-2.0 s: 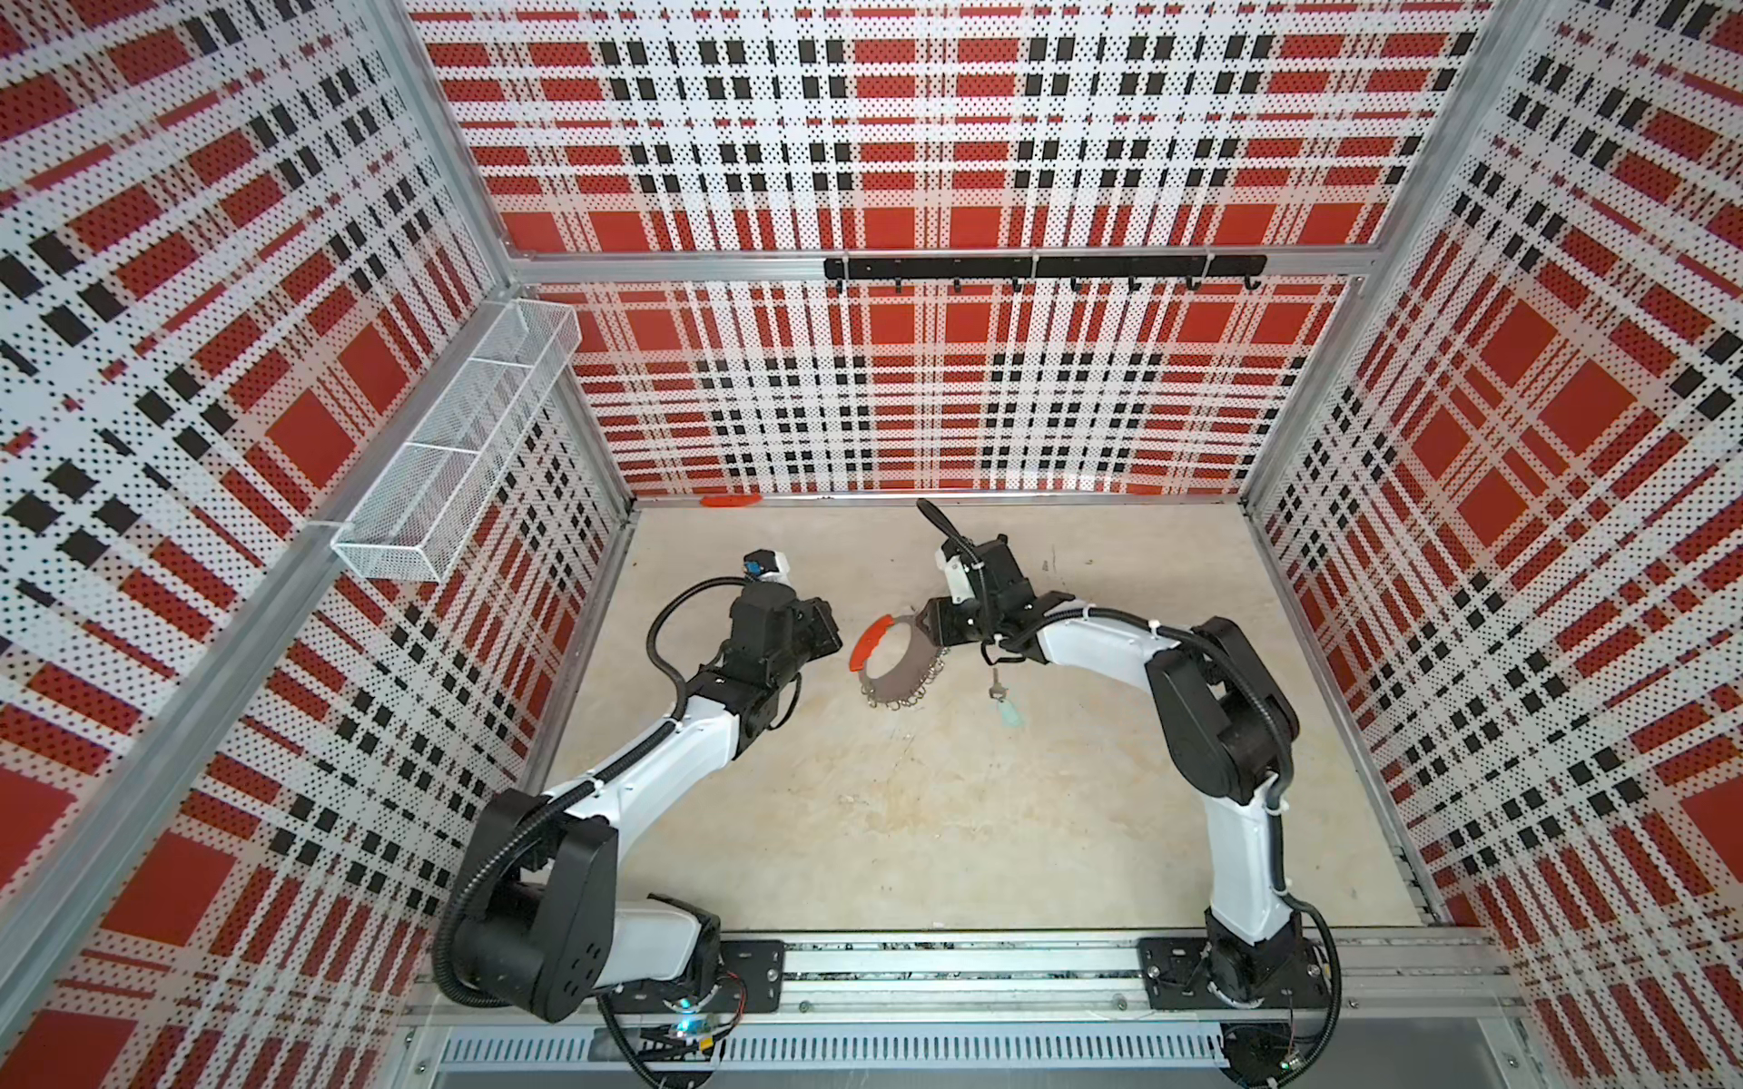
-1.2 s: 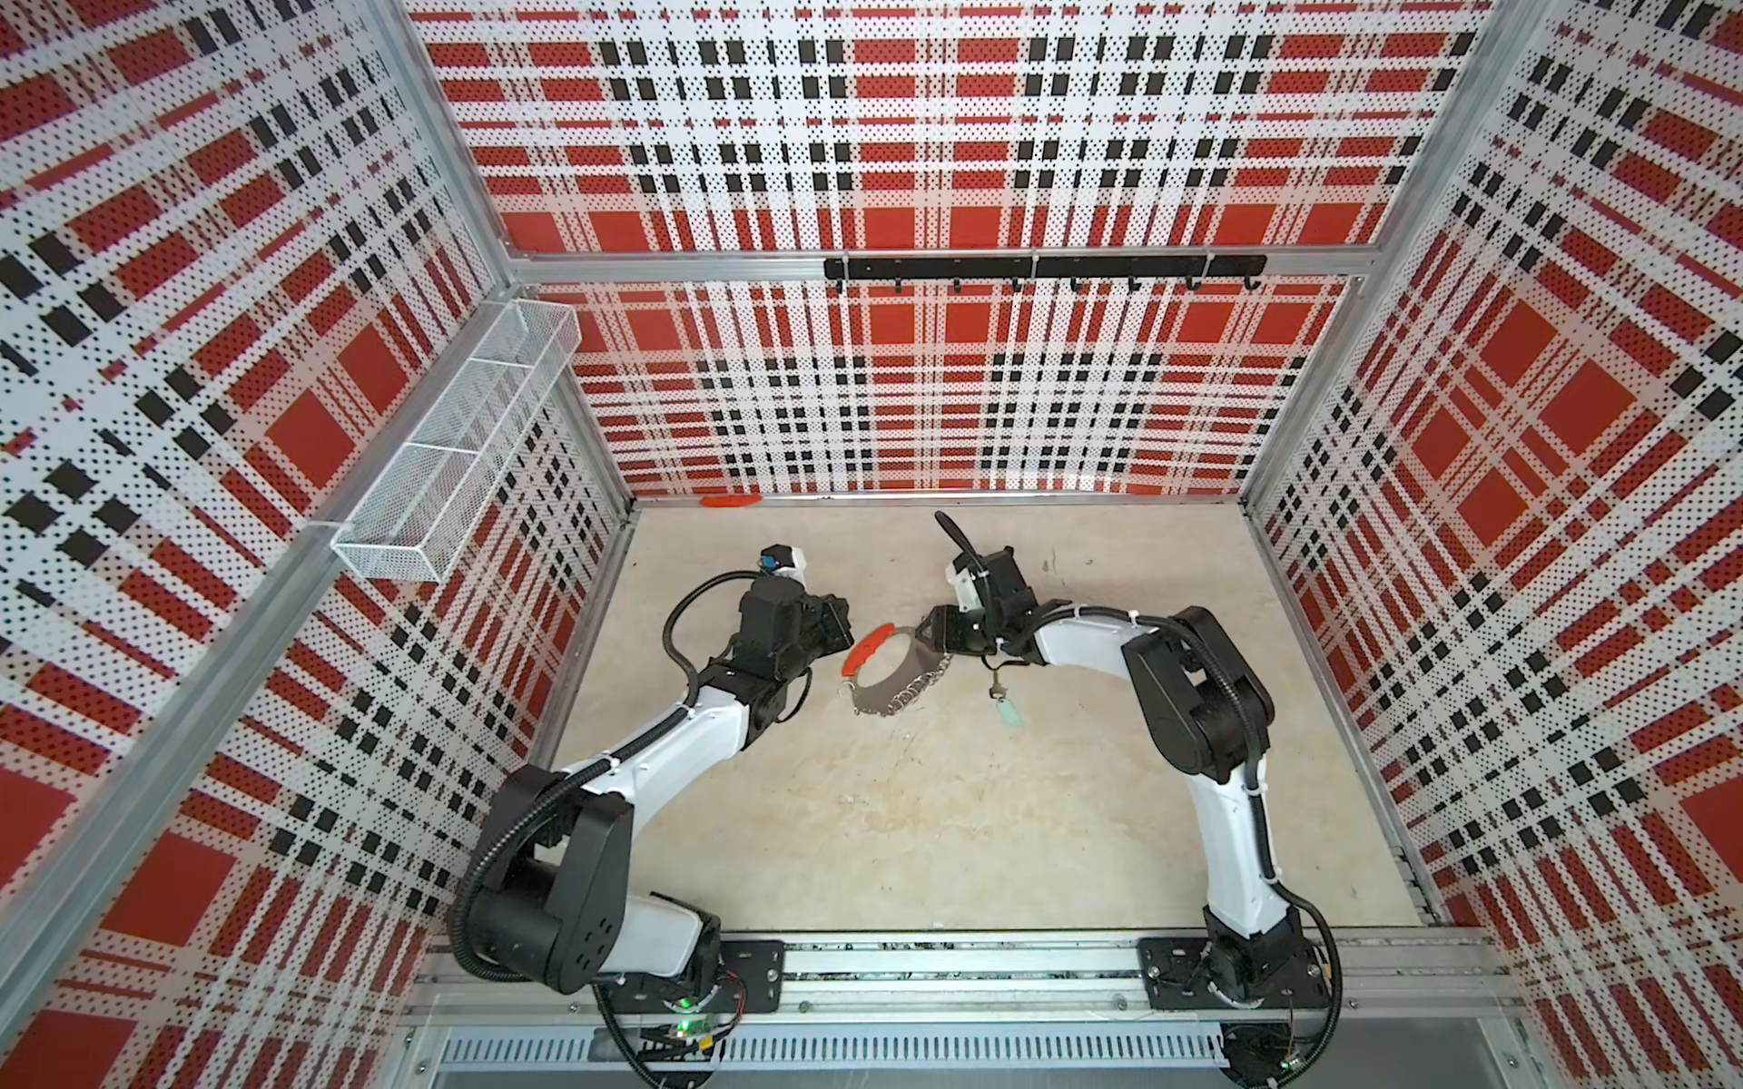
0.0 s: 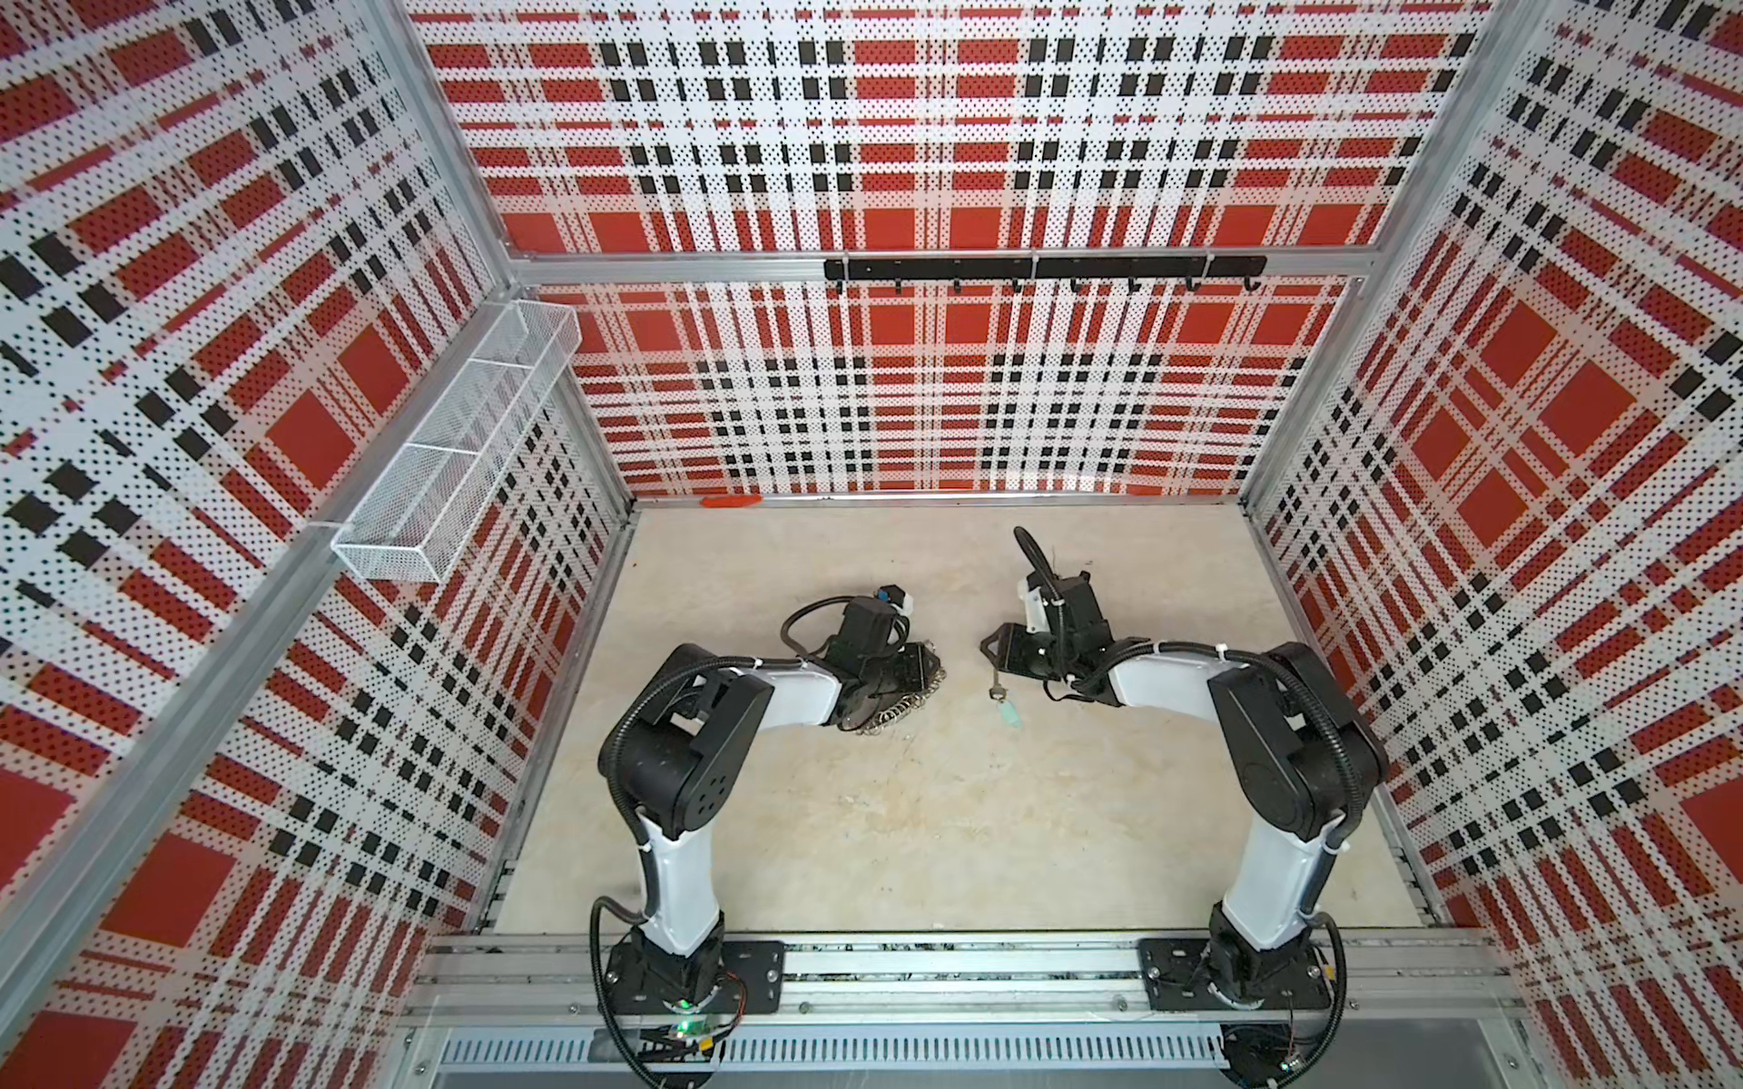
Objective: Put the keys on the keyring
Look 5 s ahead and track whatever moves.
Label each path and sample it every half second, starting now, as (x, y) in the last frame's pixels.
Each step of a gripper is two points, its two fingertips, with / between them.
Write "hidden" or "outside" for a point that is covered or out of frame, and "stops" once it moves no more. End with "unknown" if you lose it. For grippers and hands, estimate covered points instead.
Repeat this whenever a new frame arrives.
large metal keyring with red handle: (885, 683) (885, 683) (885, 683) (885, 683) (885, 683) (885, 683) (885, 683) (885, 683) (887, 669) (893, 647) (903, 627)
robot's left gripper: (927, 664)/(939, 663) (923, 650)/(939, 648) (921, 648)/(938, 646) (927, 646)/(942, 644) (929, 649)/(946, 649) (904, 640)/(914, 640) (889, 634)/(900, 632) (892, 635)/(902, 634) (884, 627)/(895, 626) (884, 552)/(897, 555) (903, 545)/(913, 550)
robot's right gripper: (983, 644)/(1000, 648) (982, 637)/(999, 641) (985, 632)/(1002, 637) (987, 627)/(1004, 632) (990, 621)/(1007, 626) (950, 623)/(964, 626) (936, 642)/(947, 642) (934, 651)/(941, 651) (935, 648)/(936, 648) (919, 561)/(920, 560) (925, 564)/(927, 563)

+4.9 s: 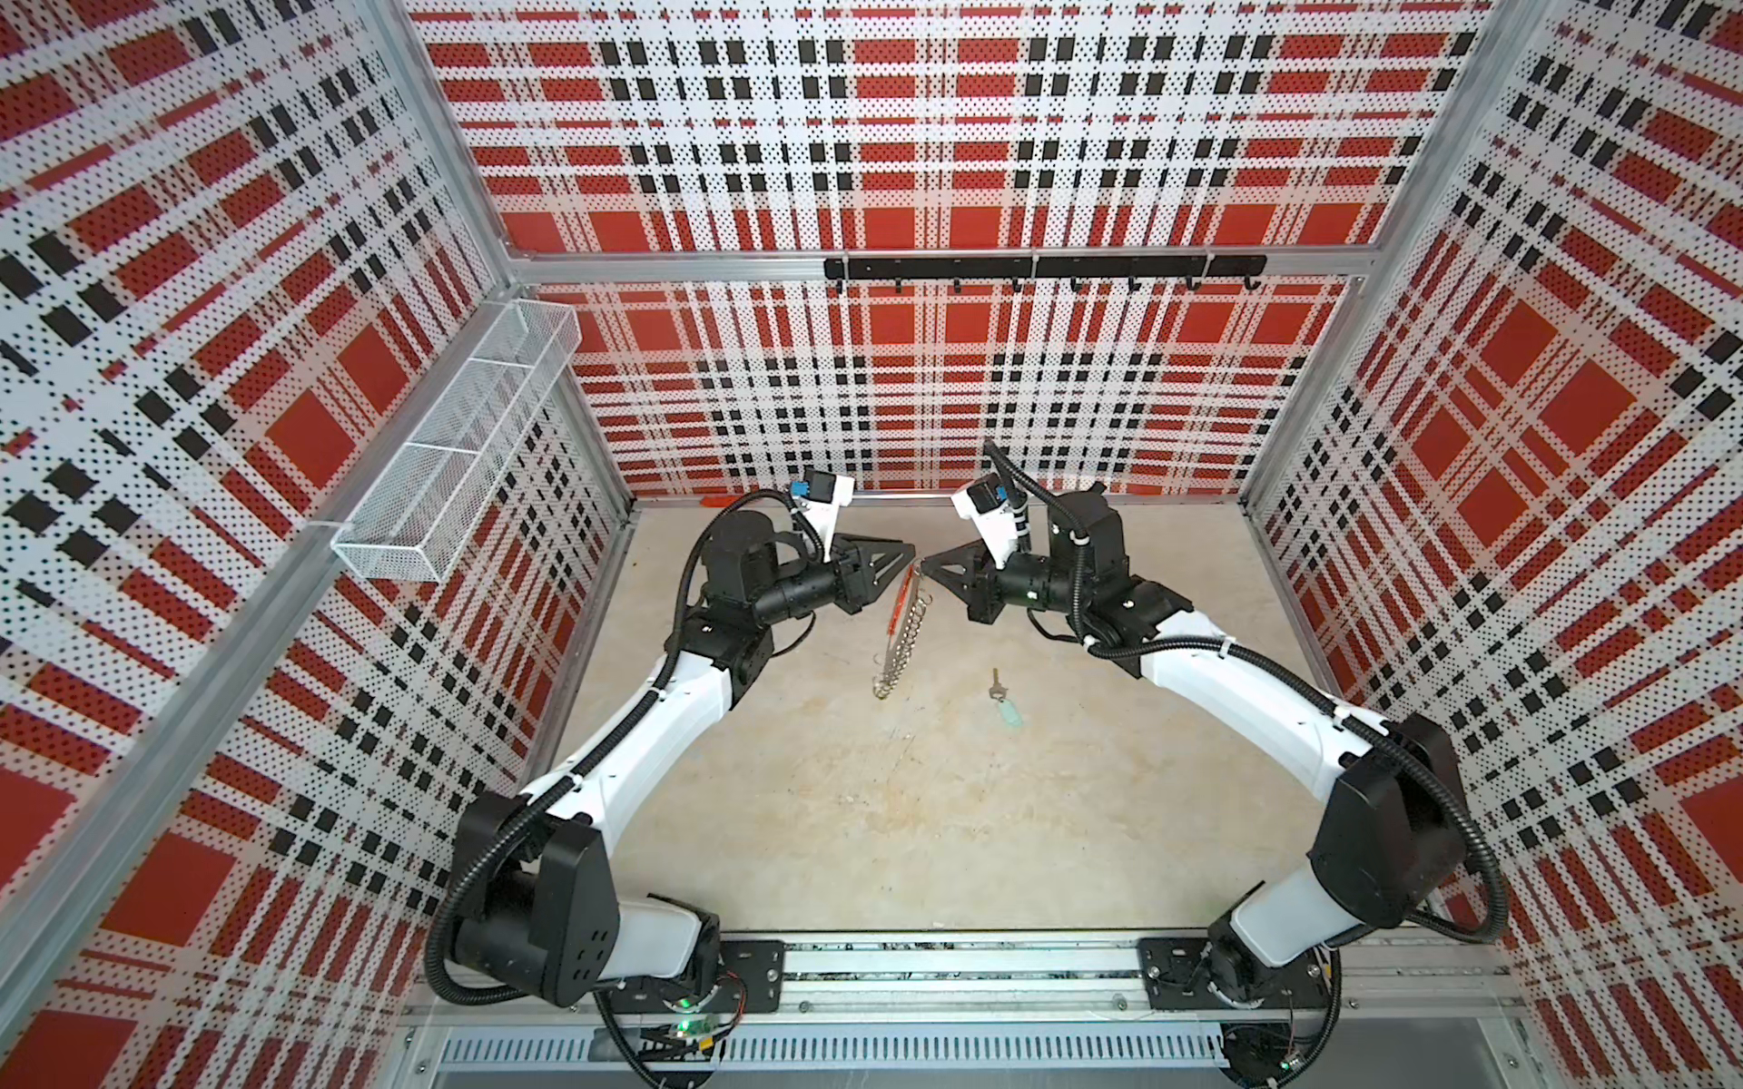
large metal keyring with red handle: (901, 632) (912, 599) (937, 577) (923, 604) (919, 600) (913, 597) (921, 596) (921, 596) (930, 573) stops
robot's left gripper: (901, 545)/(912, 551) (908, 549)/(915, 554) (911, 538)/(915, 542) (917, 539)/(917, 539) (912, 540)/(912, 540) (912, 535)/(912, 535) (913, 534)/(913, 534) (910, 529)/(913, 532) (864, 519)/(866, 521) (893, 518)/(895, 522) (909, 514)/(911, 520)
robot's right gripper: (925, 564)/(926, 563) (928, 548)/(928, 547) (926, 538)/(927, 537) (922, 542)/(923, 541) (966, 529)/(973, 517) (950, 524)/(953, 514) (924, 535)/(926, 527) (919, 533)/(919, 532) (940, 512)/(939, 511) stops

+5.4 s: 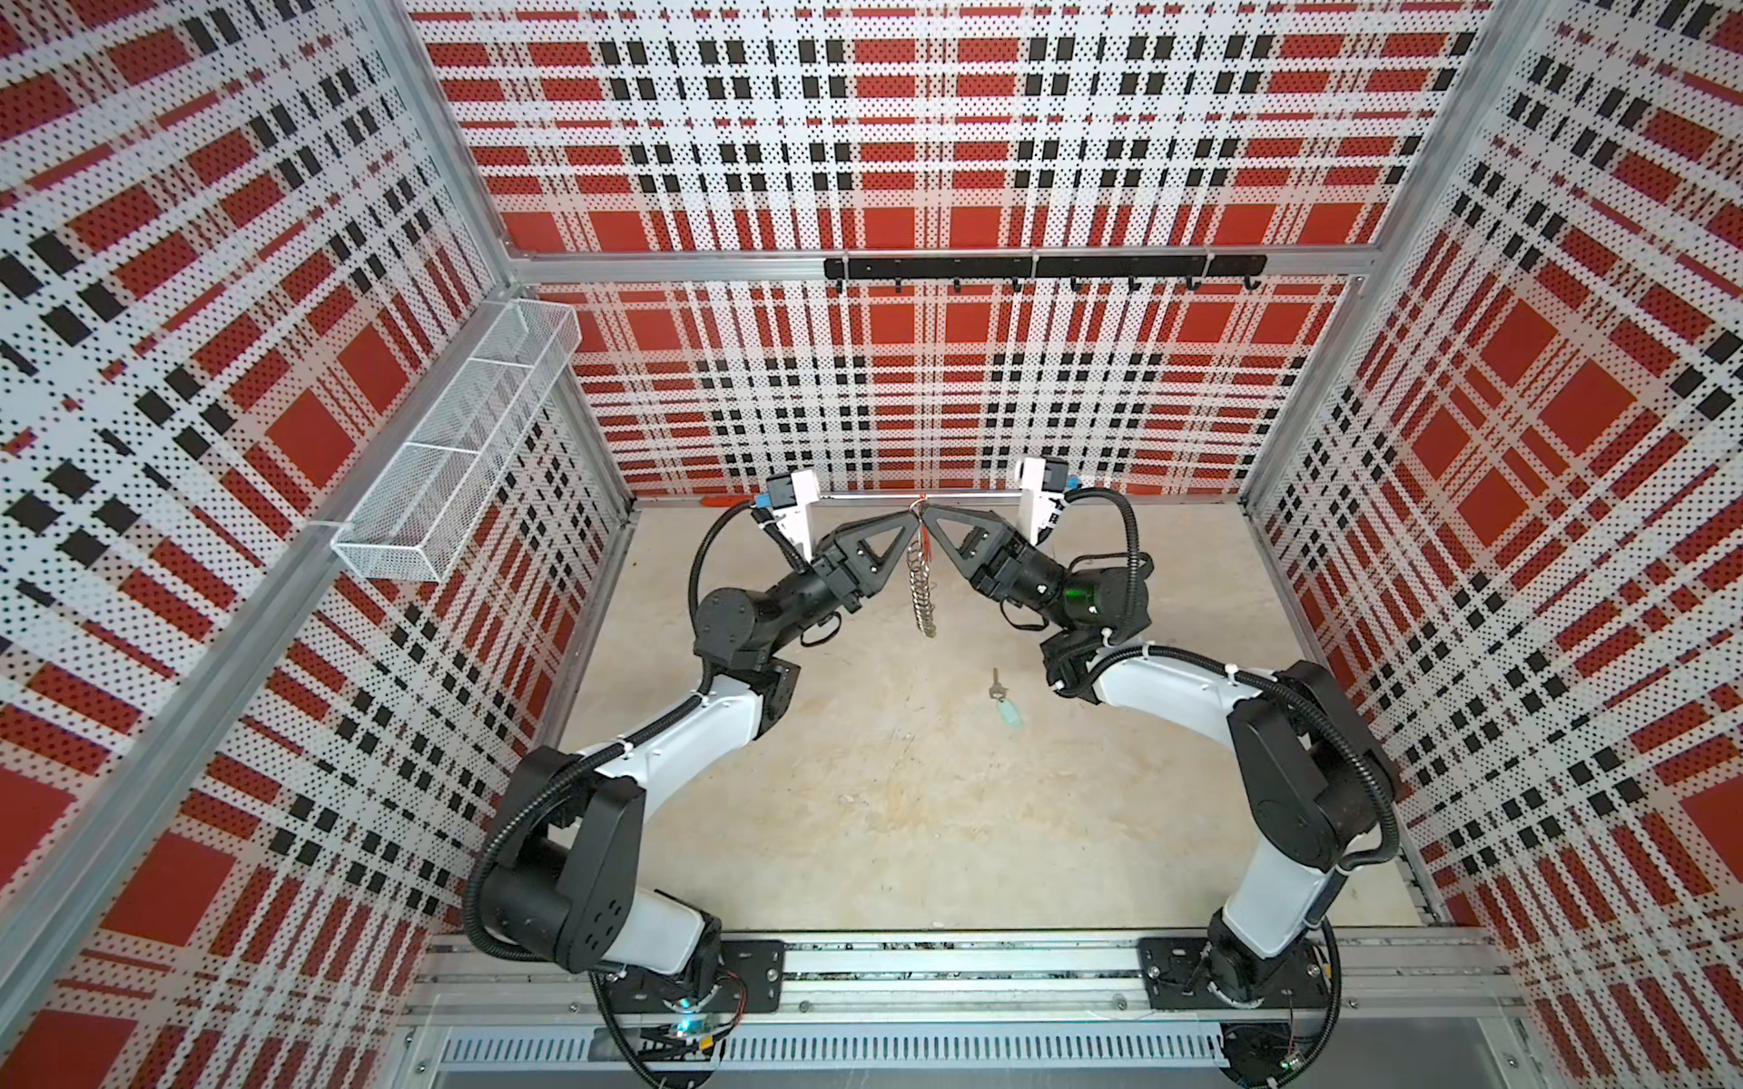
robot's right gripper: (924, 512)/(924, 511) (920, 513)/(920, 512) (922, 517)/(919, 505) (937, 504)/(938, 496) (952, 519)/(954, 512) (957, 524)/(958, 514) (941, 531)/(942, 526) (942, 519)/(942, 518) (950, 507)/(949, 507) (932, 510)/(931, 509) (928, 513)/(927, 513)

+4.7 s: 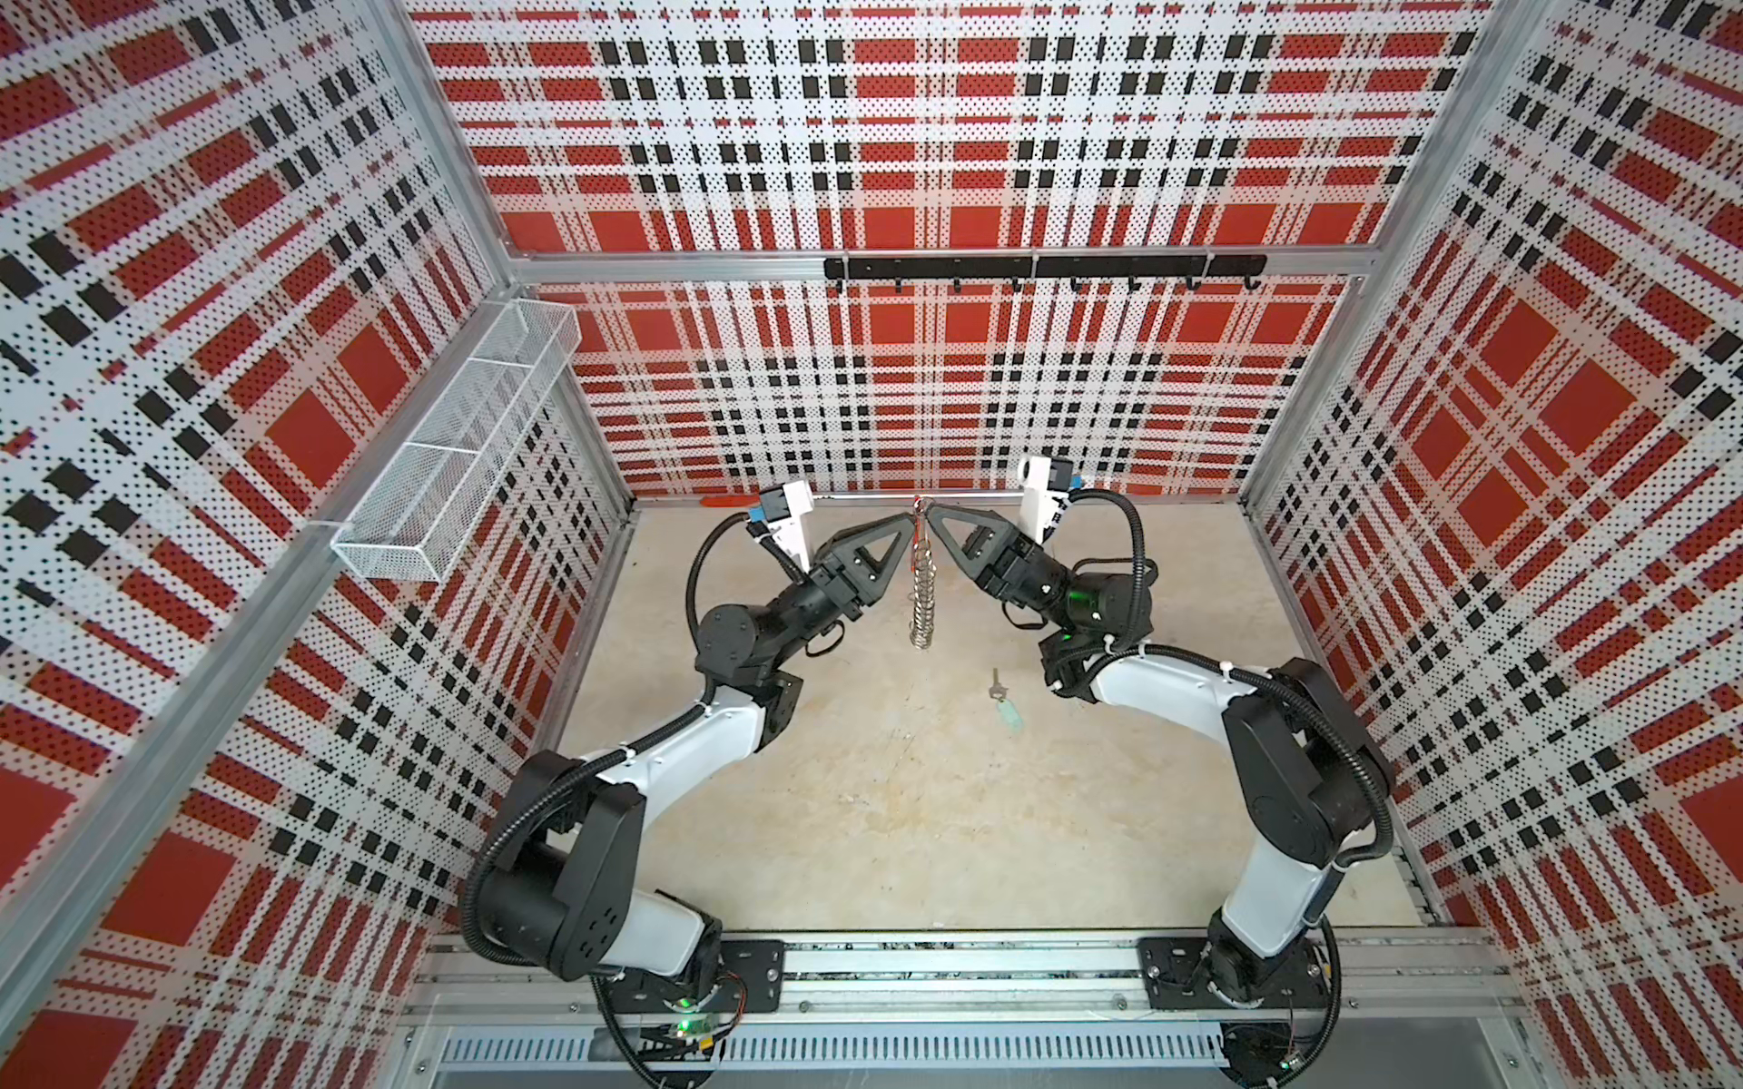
large metal keyring with red handle: (920, 577) (920, 572) (929, 577) (929, 583) (937, 588) (938, 589) (933, 590) (933, 591) (936, 591) (937, 591) (946, 603)
robot's right gripper: (930, 511)/(929, 510) (928, 514)/(927, 513) (927, 515)/(926, 514) (928, 514)/(926, 511) (985, 545)/(1004, 537) (999, 679)/(1023, 673) (993, 704)/(1013, 698) (989, 699)/(1006, 693) (993, 700)/(1005, 696) (1001, 694)/(1003, 694) (1006, 635)/(1008, 634)

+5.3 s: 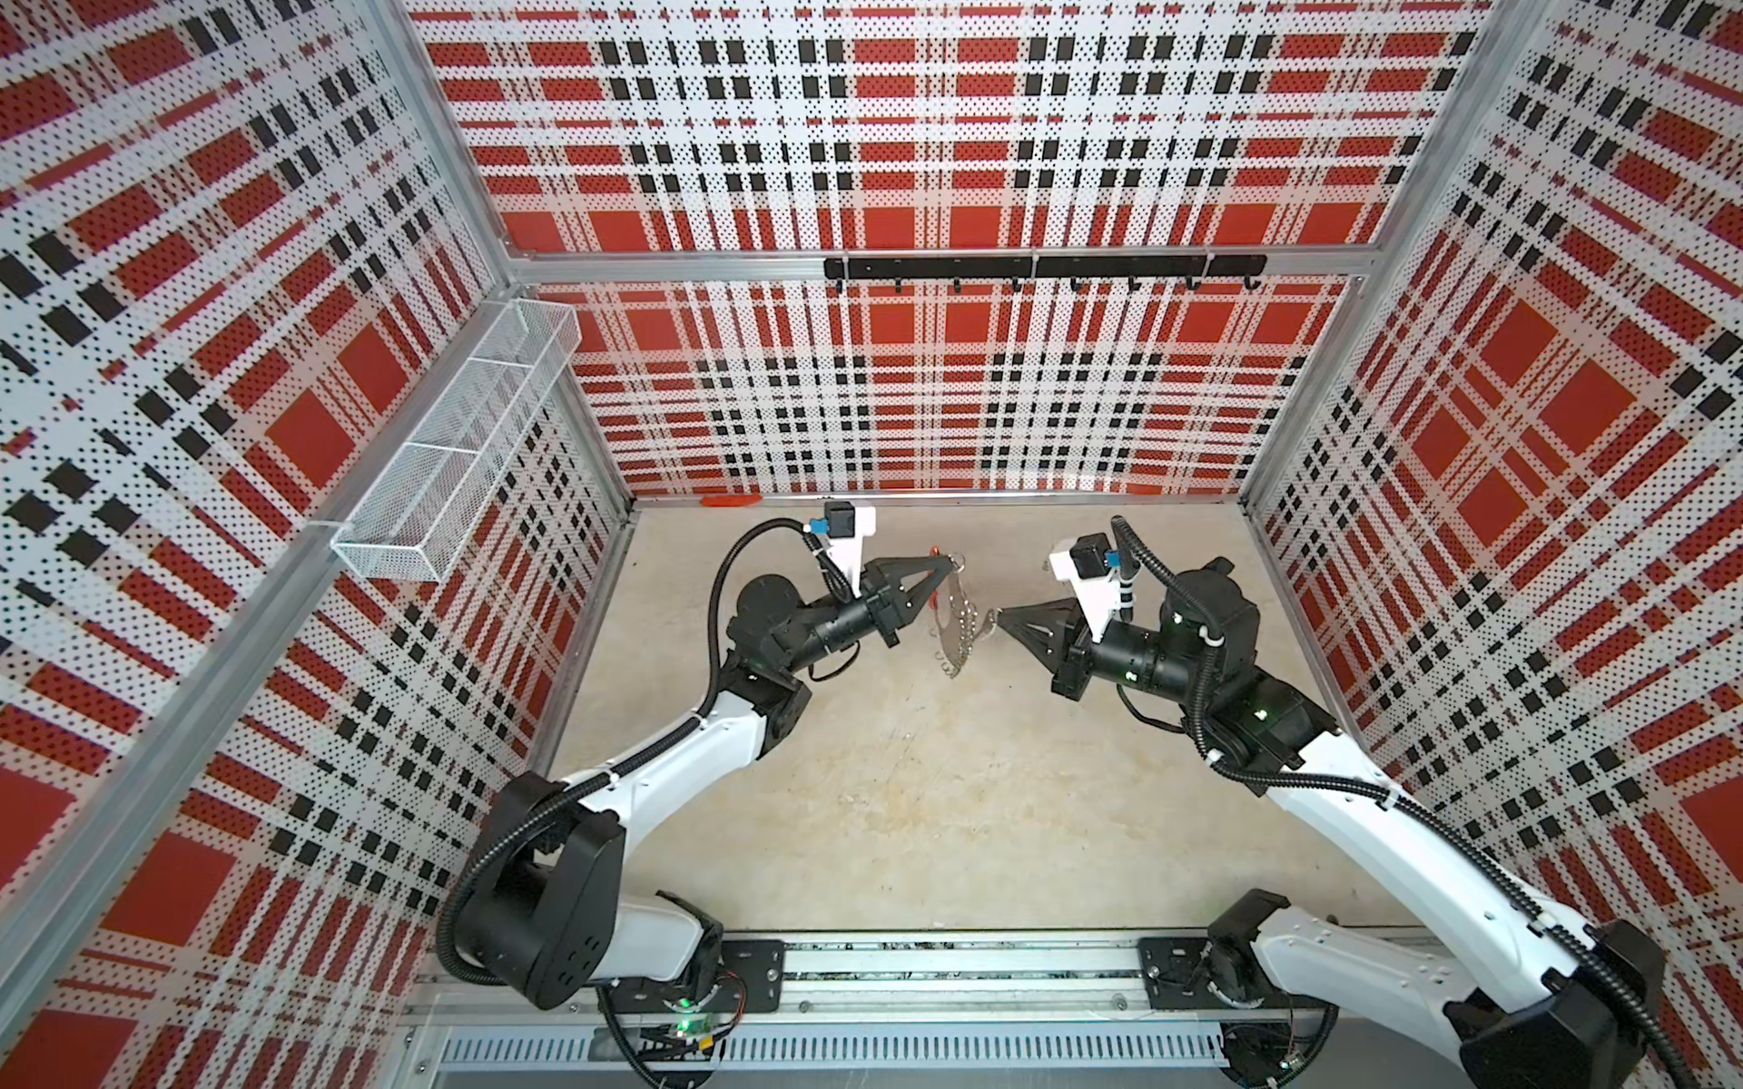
large metal keyring with red handle: (956, 615) (963, 622) (971, 632) (979, 630) (970, 618) (962, 645) (959, 689) (937, 743) stops
small key with teal tag: (991, 626) (987, 608) (986, 602) (992, 595) (987, 589) (978, 606) (980, 625) (993, 626) (1012, 651) (1031, 676) (1042, 694)
robot's left gripper: (949, 562)/(949, 562) (968, 579)/(968, 579) (972, 577)/(972, 577) (975, 575)/(975, 575) (974, 575)/(974, 575) (966, 595)/(966, 595) (970, 581)/(970, 581) (936, 558)/(936, 558) (914, 649)/(928, 655) (958, 703)/(975, 706) (961, 692)/(981, 694)
robot's right gripper: (1001, 617)/(1003, 615) (993, 588)/(994, 587) (992, 586)/(993, 584) (992, 575)/(993, 574) (995, 566)/(996, 565) (988, 587)/(989, 587) (988, 610)/(989, 610) (1006, 611)/(1007, 611) (1062, 693)/(1064, 693) (1067, 715)/(1069, 714) (1045, 695)/(1047, 695)

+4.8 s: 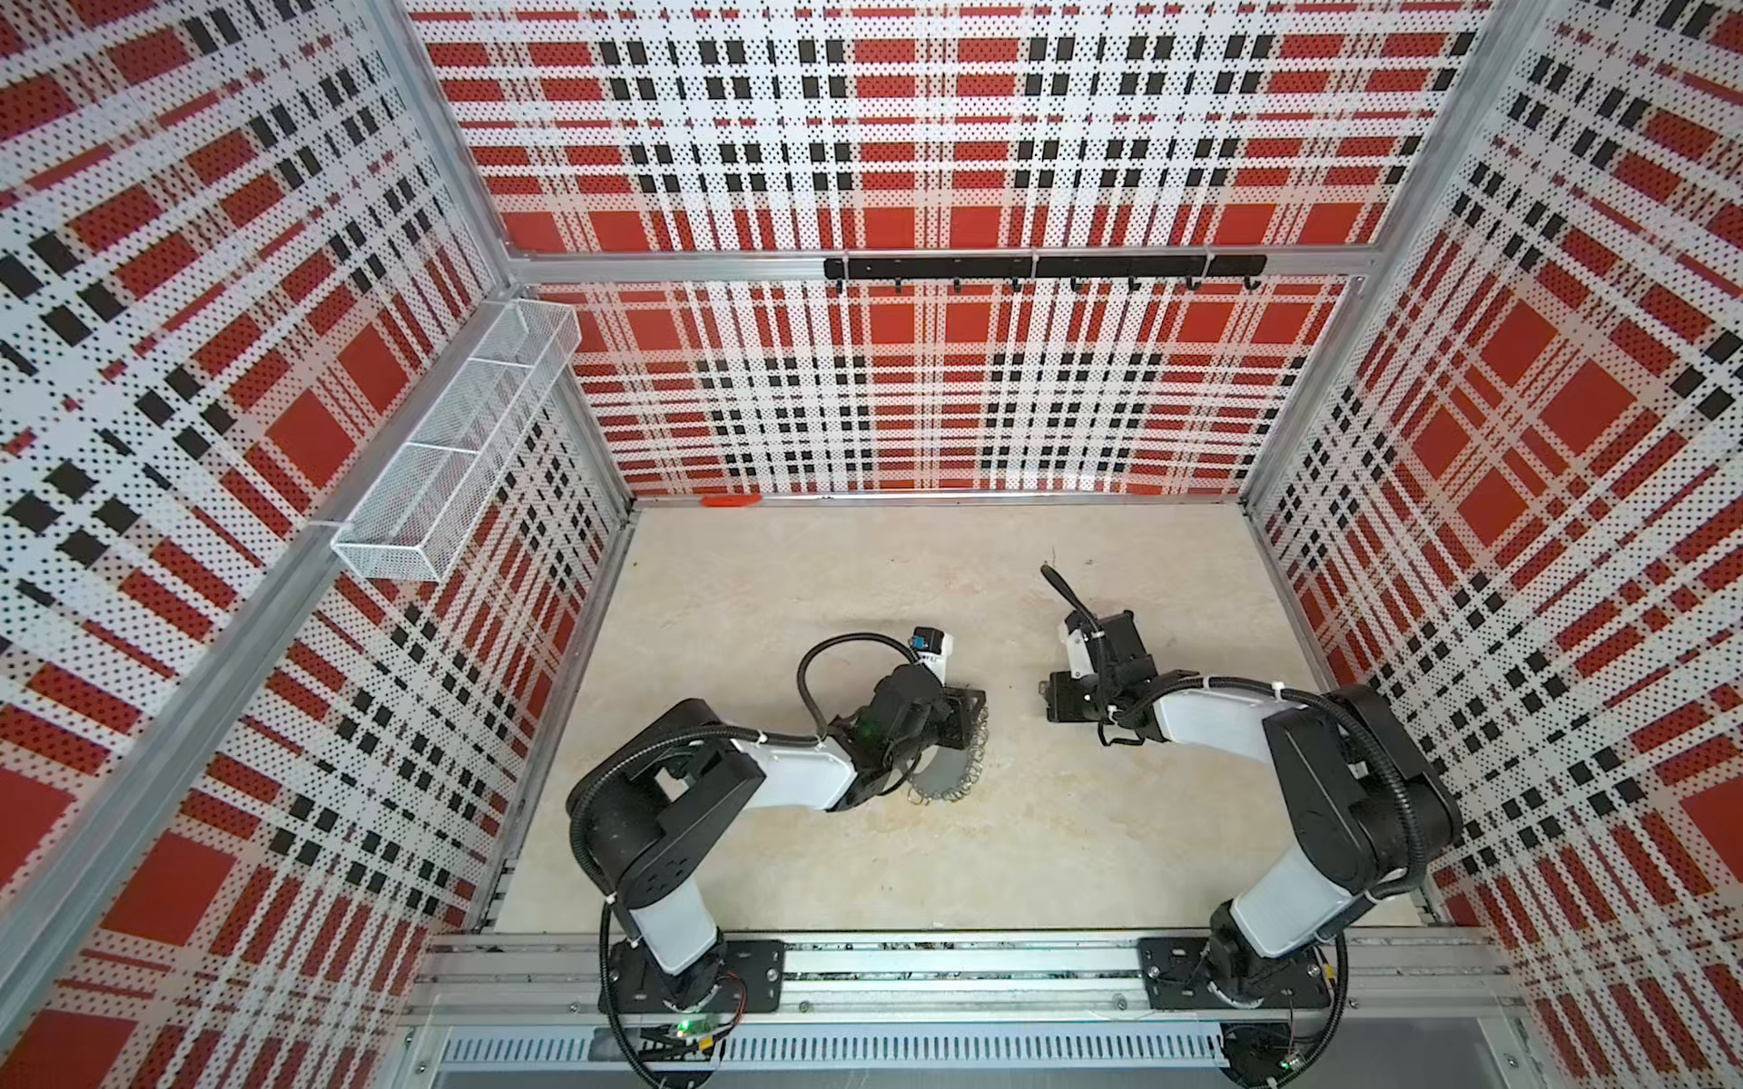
large metal keyring with red handle: (937, 743) (937, 743) (929, 751) (926, 757) (926, 757) (926, 757) (926, 757) (926, 758) (939, 708) (951, 641) (940, 656)
small key with teal tag: (1043, 692) (1040, 697) (1046, 705) (1043, 702) (1037, 693) (1035, 689) (1035, 689) (1035, 689) (1027, 658) (1007, 613) (994, 613)
robot's left gripper: (961, 693)/(982, 696) (968, 680)/(986, 682) (965, 687)/(972, 688) (944, 680)/(959, 681) (904, 689)/(924, 687) (917, 687)/(938, 684) (918, 689)/(940, 687) (929, 688)/(933, 688) (952, 673)/(952, 673) (959, 590)/(959, 591) (966, 591)/(966, 591)
robot's right gripper: (1050, 696)/(1052, 696) (1050, 705)/(1052, 705) (1052, 710)/(1054, 710) (1050, 705)/(1051, 705) (1038, 687)/(1040, 687) (1038, 689)/(1040, 689) (1038, 689)/(1040, 690) (1038, 689)/(1040, 689) (1042, 664)/(1043, 664) (1021, 594)/(1022, 593) (995, 605)/(995, 604)

